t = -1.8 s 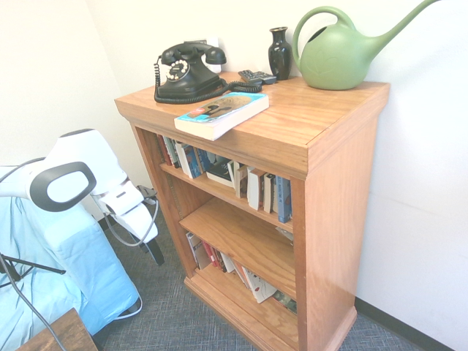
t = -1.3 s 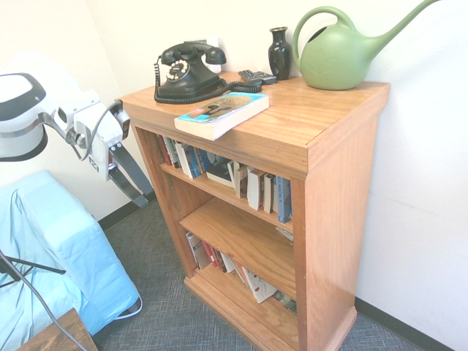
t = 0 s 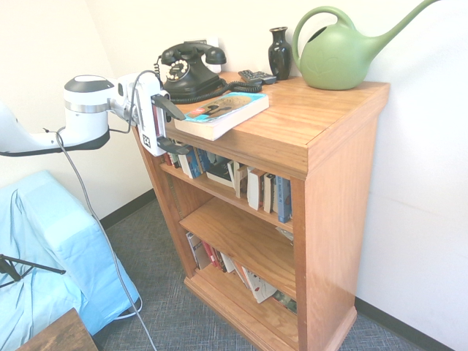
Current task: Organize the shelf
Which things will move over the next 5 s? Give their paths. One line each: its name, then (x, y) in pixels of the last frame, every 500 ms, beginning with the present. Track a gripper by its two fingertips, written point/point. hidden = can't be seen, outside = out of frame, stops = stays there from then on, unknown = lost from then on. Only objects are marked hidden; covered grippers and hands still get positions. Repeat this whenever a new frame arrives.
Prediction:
blue and gold paperback book: (222, 114) (222, 114) (222, 114) (222, 114) (220, 111) (218, 108) (207, 104) (163, 110) (131, 134) (130, 153) (144, 169)
gripper: (181, 119)/(184, 150) (191, 116)/(195, 147) (197, 114)/(200, 144) (204, 111)/(206, 141) (206, 119)/(207, 137) (206, 124)/(206, 131) (189, 117)/(190, 122) (144, 130)/(145, 134) (106, 173)/(106, 174) (107, 184)/(105, 184) (131, 202)/(128, 201)

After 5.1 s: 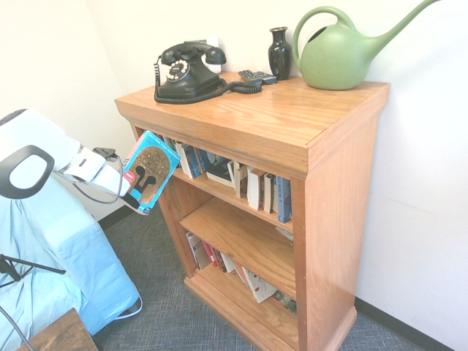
blue and gold paperback book: (146, 172) (157, 178) (167, 182) (175, 182) (180, 179) (183, 177) (187, 174) (190, 172) (192, 170) (194, 168) (195, 167)
gripper: (135, 204)/(133, 203) (149, 213)/(146, 212) (155, 209)/(152, 208) (163, 208)/(159, 207) (168, 204)/(165, 203) (172, 200)/(168, 199) (177, 197)/(174, 196) (181, 194)/(178, 193) (183, 191)/(180, 190) (187, 188)/(184, 187) (191, 187)/(182, 186)

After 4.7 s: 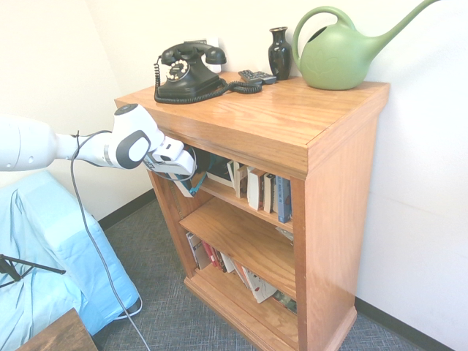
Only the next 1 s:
gripper: (189, 187)/(184, 186) (192, 187)/(180, 186) (185, 190)/(168, 188)

